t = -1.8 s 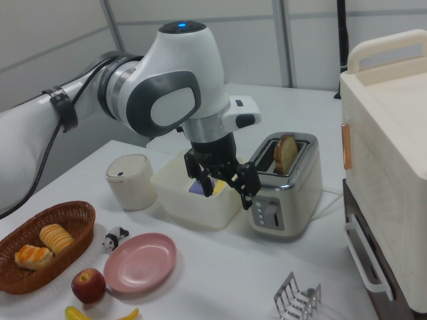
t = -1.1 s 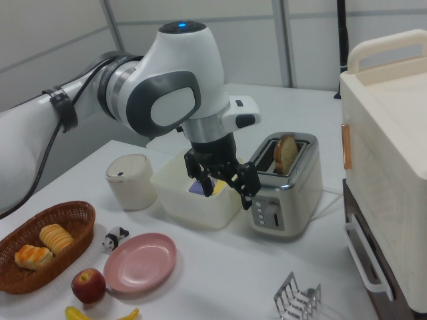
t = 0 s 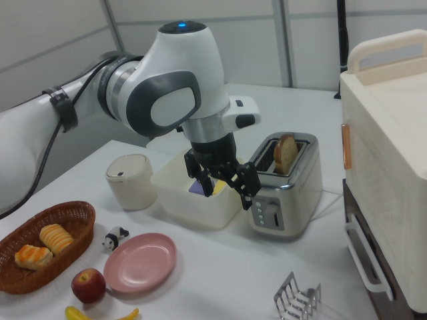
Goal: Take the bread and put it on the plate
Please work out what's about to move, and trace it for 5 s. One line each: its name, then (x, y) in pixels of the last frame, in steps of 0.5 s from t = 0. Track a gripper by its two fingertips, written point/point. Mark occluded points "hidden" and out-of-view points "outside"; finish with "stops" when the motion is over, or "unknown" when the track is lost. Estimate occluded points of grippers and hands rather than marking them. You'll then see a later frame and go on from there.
slice of bread: (286, 161) (286, 161) (286, 161) (286, 161) (286, 161) (286, 161) (286, 160) (286, 137) (287, 113) (264, 123) (221, 164)
gripper: (248, 207)/(213, 195) (254, 198)/(218, 187) (276, 177)/(243, 167) (286, 158)/(255, 148) (288, 153)/(258, 144) (287, 158)/(258, 150) (280, 158)/(268, 154) (278, 148)/(275, 147) (278, 115)/(276, 114) (257, 108)/(255, 106) (214, 149)/(212, 148)

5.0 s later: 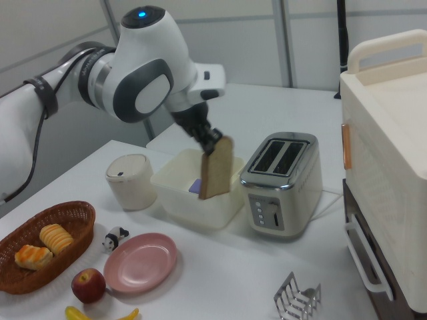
slice of bread: (217, 168) (187, 190) (157, 213) (134, 228) (119, 236) (131, 232) (143, 229) stops
gripper: (210, 153)/(208, 151) (167, 176)/(164, 175) (142, 198)/(140, 197) (132, 210)/(130, 209) (115, 215)/(113, 214) (129, 222)/(111, 217) (153, 219)/(127, 212) (162, 215)/(133, 208) (163, 219)/(140, 207) (157, 232)/(139, 218) (155, 237)/(141, 226)

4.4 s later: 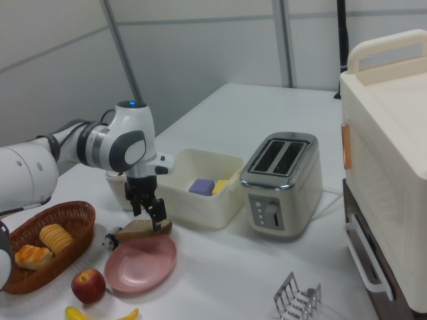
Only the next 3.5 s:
slice of bread: (144, 230) (144, 230) (142, 230) (143, 227) (145, 224) (146, 239) (146, 253) (147, 265)
gripper: (157, 229)/(139, 216) (156, 237)/(140, 224) (149, 234)/(147, 233) (149, 229)/(149, 229) (149, 212)/(148, 212) (137, 211)/(136, 210) (132, 220)/(129, 219) (151, 224)/(131, 214)

